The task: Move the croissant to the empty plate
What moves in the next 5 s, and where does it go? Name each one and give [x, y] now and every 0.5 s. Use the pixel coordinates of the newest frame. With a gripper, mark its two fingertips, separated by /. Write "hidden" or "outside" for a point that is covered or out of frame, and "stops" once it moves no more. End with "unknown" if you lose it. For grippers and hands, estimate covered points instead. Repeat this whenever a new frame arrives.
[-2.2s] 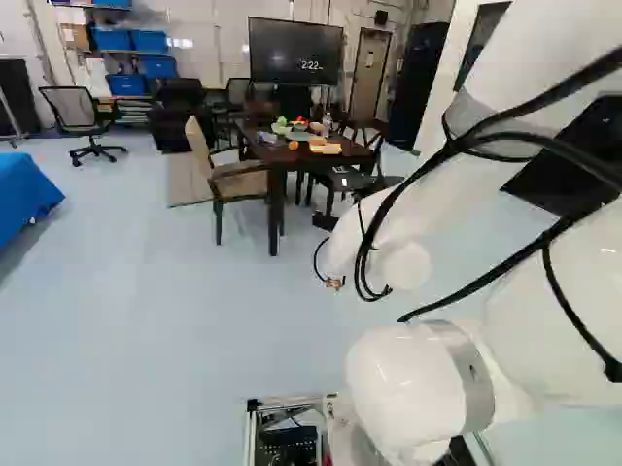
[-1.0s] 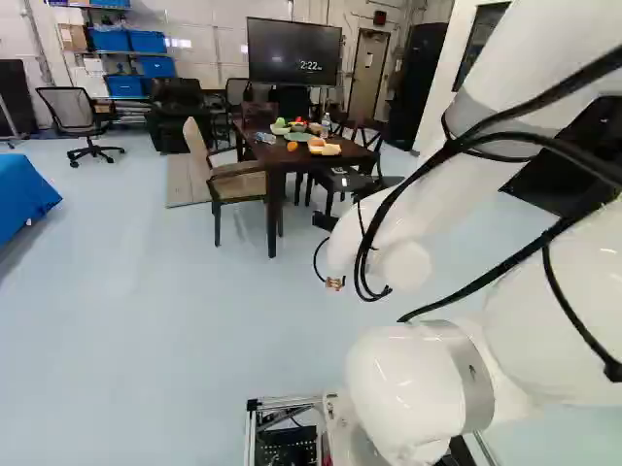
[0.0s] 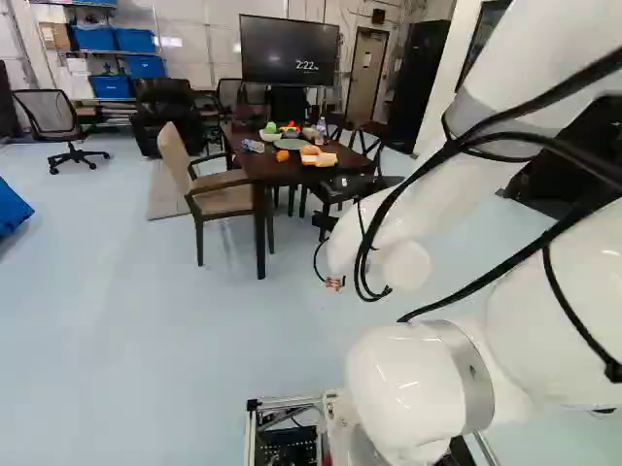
golden croissant: [282, 155] [282, 161] [294, 166] [312, 170] [328, 175] [328, 178] [323, 182] [319, 187] [317, 193] [318, 198] [318, 201]

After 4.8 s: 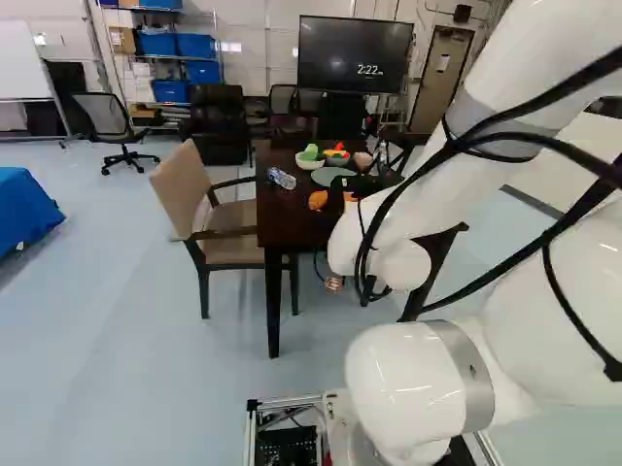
golden croissant: [318, 200] [318, 202] [322, 206] [327, 211] stops
robot's right gripper: [321, 214]/[363, 213] [321, 214]/[363, 213] [321, 214]/[363, 213] [321, 214]/[363, 213] [321, 214]/[363, 213] [320, 198]/[361, 198] [317, 191]/[357, 191] [316, 195]/[354, 196] [319, 196]/[356, 202] [316, 198]/[352, 209] [310, 196]/[345, 213]

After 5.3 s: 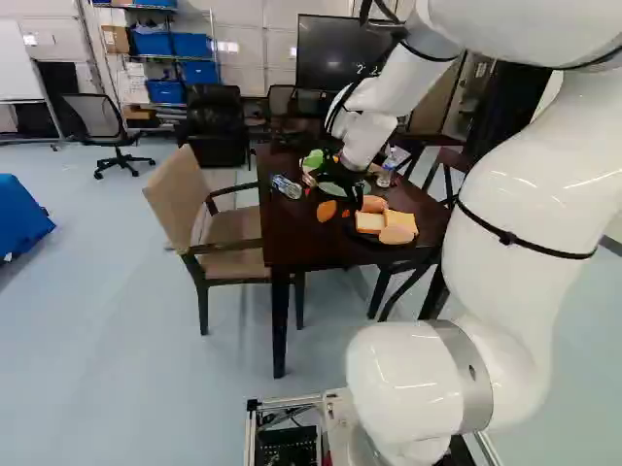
robot's right gripper: [310, 197]/[343, 217] [321, 193]/[353, 214] [320, 190]/[351, 210] [320, 190]/[350, 210] [316, 195]/[346, 214] [313, 196]/[343, 215] [314, 198]/[341, 215] [314, 199]/[341, 215] [317, 201]/[337, 214] stops

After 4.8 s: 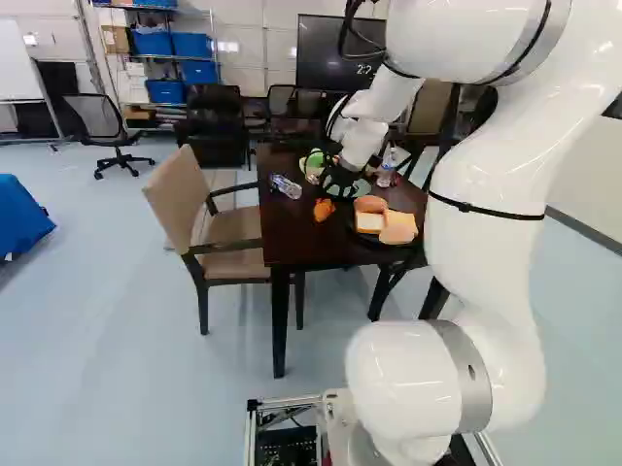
golden croissant: [324, 210] [324, 209] [324, 202] [326, 192] [333, 177] [340, 169] [342, 169] [342, 170] [339, 177] [338, 184] [338, 185]
robot's right gripper: [320, 204]/[333, 213] [320, 204]/[333, 212] [321, 196]/[334, 204] [323, 186]/[336, 194] [331, 172]/[343, 180] [338, 163]/[350, 171] [343, 162]/[354, 170] [340, 166]/[350, 173] [336, 174]/[346, 181] [336, 178]/[346, 185] [331, 171]/[354, 188]

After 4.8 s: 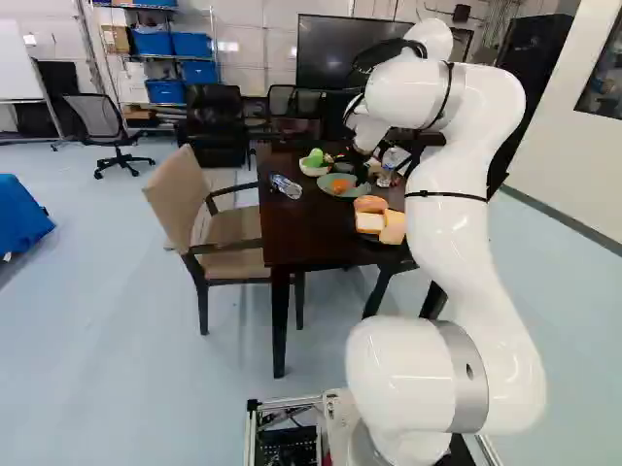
robot's right gripper: [332, 174]/[351, 188] [331, 166]/[355, 184] [332, 158]/[356, 176] [333, 150]/[358, 168] [332, 144]/[357, 163] [322, 146]/[348, 165] [312, 149]/[340, 168] [305, 153]/[335, 172] [302, 159]/[334, 178] [301, 165]/[336, 184] [301, 168]/[337, 188]

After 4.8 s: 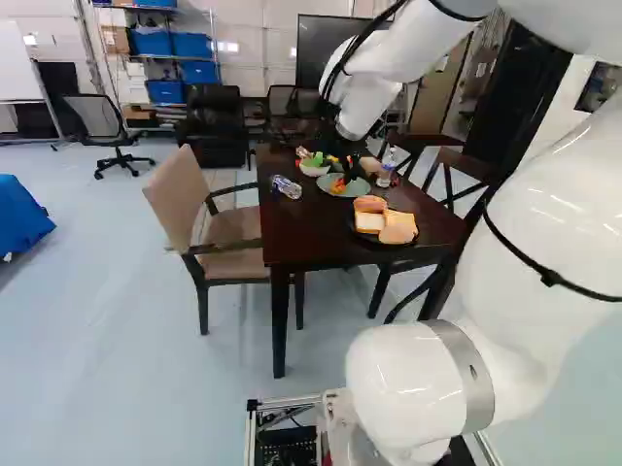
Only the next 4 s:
robot's right gripper: [301, 168]/[337, 187] [303, 170]/[339, 189] [308, 175]/[344, 192] [314, 183]/[352, 197] [321, 192]/[359, 202] [324, 201]/[364, 206] [324, 207]/[364, 210] [322, 211]/[364, 212] [321, 214]/[363, 213]

